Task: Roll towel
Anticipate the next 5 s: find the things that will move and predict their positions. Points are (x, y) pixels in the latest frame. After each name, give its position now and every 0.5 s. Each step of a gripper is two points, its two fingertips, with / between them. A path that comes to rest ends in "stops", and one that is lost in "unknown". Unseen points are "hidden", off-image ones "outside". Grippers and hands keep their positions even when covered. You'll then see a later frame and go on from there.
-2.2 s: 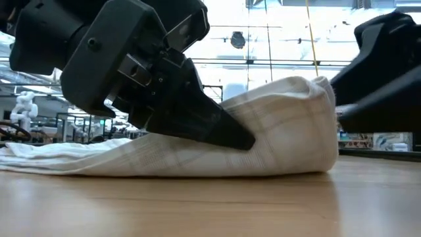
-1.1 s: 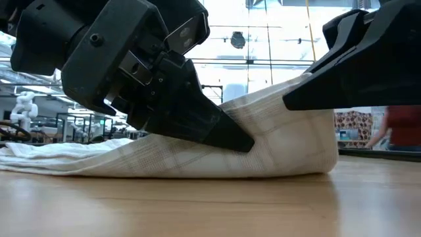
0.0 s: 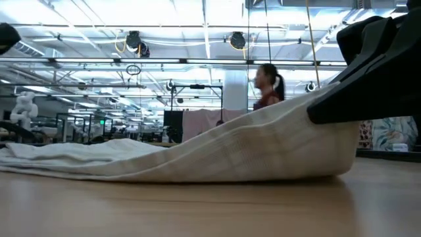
cream plaid towel: (197, 148) (197, 148) (197, 149) (208, 157) (214, 149) (218, 137) (223, 125) (224, 114) (222, 112) (218, 119) (212, 129)
robot's left gripper: outside (22, 145)/outside (20, 161)/outside outside outside outside (41, 97)/(39, 97) outside (63, 79)/(62, 78) (21, 64)/(19, 63) (49, 90)/(48, 89)
robot's right gripper: (308, 114)/(308, 114) (312, 118)/(311, 117) (312, 119)/(311, 119) (356, 120)/(355, 120) (411, 39)/(409, 39) outside outside outside outside outside outside

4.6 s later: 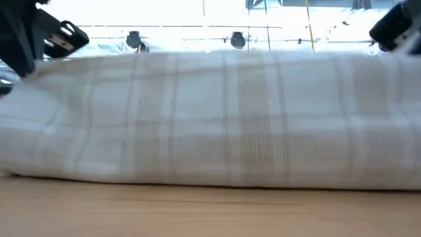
cream plaid towel: (217, 120) (210, 132) (210, 86) (210, 118) (210, 149) (210, 166) (215, 168) (217, 170) (217, 170) (214, 172) (204, 171)
robot's left gripper: (31, 76)/(29, 75) (46, 88)/(44, 87) outside outside outside outside (27, 118)/(20, 118) (61, 91)/(34, 86) (79, 71)/(52, 60) (75, 170)/(71, 172) (106, 110)/(104, 112)
robot's right gripper: (416, 65)/(415, 66) (406, 106)/(405, 106) outside outside outside outside outside outside outside (276, 196)/(276, 195) (200, 167)/(200, 167)

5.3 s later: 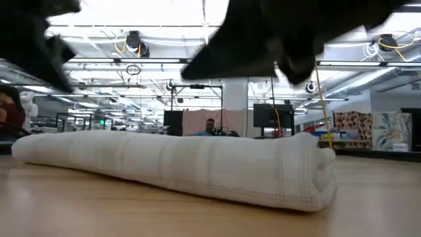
cream plaid towel: (194, 166) (184, 166) (201, 164) (201, 164) (200, 164) (196, 163) (193, 163) (169, 163) (116, 163) stops
robot's left gripper: (69, 93)/(66, 92) (55, 154)/(53, 156) (100, 144)/(100, 145) (115, 113)/(115, 113) (102, 152)/(102, 153) (130, 154)/(130, 156) (115, 144)/(114, 146) (138, 151)/(137, 152) (155, 141)/(154, 142) (119, 113)/(116, 113) (18, 29)/outside
robot's right gripper: (185, 83)/(185, 84) (186, 151)/(186, 151) (186, 156)/(186, 156) (176, 59)/(176, 59) (174, 158)/(174, 158) (174, 154)/(174, 154) (219, 94)/(219, 94) (230, 168)/(230, 168) (199, 155)/(199, 155) (256, 129)/(256, 129) (247, 174)/(236, 148)

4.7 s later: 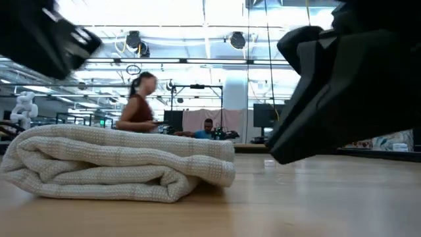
cream plaid towel: (116, 163) (116, 163) (116, 163) (115, 163) (108, 162) (118, 157) (141, 149) (140, 149) (133, 151) (125, 153) (111, 142)
robot's left gripper: (69, 79)/(60, 76) (34, 68)/outside (66, 86)/outside (86, 118)/outside (107, 132)/(18, 193) (106, 144)/(60, 178) (100, 152)/(94, 157) (101, 151)/(97, 154) (105, 148)/(78, 170) (109, 144)/(70, 175) (97, 125)/(50, 161)
robot's right gripper: (272, 153)/(268, 149) (253, 184)/(232, 141) (235, 196)/(206, 135) (213, 191)/(189, 131) (201, 179)/(189, 131) (189, 161)/(183, 126) (232, 192)/(214, 142) (196, 169)/(194, 136) (187, 204)/(185, 165) (168, 187)/(175, 156) (156, 174)/(156, 173)

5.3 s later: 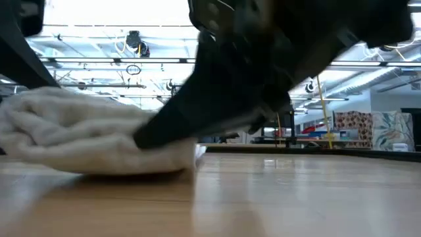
cream plaid towel: (95, 132) (93, 131) (94, 133) (93, 132) (88, 130) (78, 137) (76, 133) (76, 126) (69, 132) (66, 134) (67, 121)
robot's left gripper: (58, 94)/outside (86, 61)/(22, 80) (110, 107)/(73, 134) (100, 133)/(98, 135) (80, 126)/(78, 127) (70, 147)/(67, 146) (74, 119)/(72, 117) (84, 116)/(79, 111) outside outside (18, 113)/outside
robot's right gripper: (145, 144)/(146, 144) (130, 124)/(131, 126) (128, 123)/(130, 125) (127, 120)/(129, 123) (171, 91)/(178, 98) (91, 96)/(136, 94) (86, 115)/(124, 107) (99, 115)/(102, 115) (86, 122)/(88, 123) (79, 125)/(82, 127) (78, 126)/(80, 129)

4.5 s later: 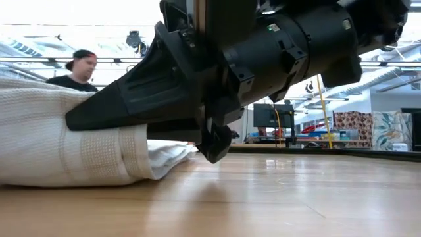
cream plaid towel: (66, 134) (67, 121) (69, 109) (76, 138) (102, 115) (132, 133) (158, 136) (143, 135) (123, 137) (108, 139) (95, 135)
robot's left gripper: outside (18, 113)/outside outside (28, 116)/(23, 112) (89, 97)/(88, 93) (124, 116)/(124, 112) (155, 116)/(156, 112) (140, 121)/(141, 117) (89, 116)/(89, 109) (75, 119)/(75, 113) (60, 119)/(48, 92)
robot's right gripper: (79, 125)/(82, 127) (78, 126)/(80, 129) (66, 64)/(76, 81) (133, 61)/(146, 76) outside/(175, 4) (169, 92)/(165, 64) (186, 143)/(178, 111) (199, 144)/(190, 107) (175, 97)/(178, 101) (131, 110)/(143, 129) (133, 124)/(134, 127)

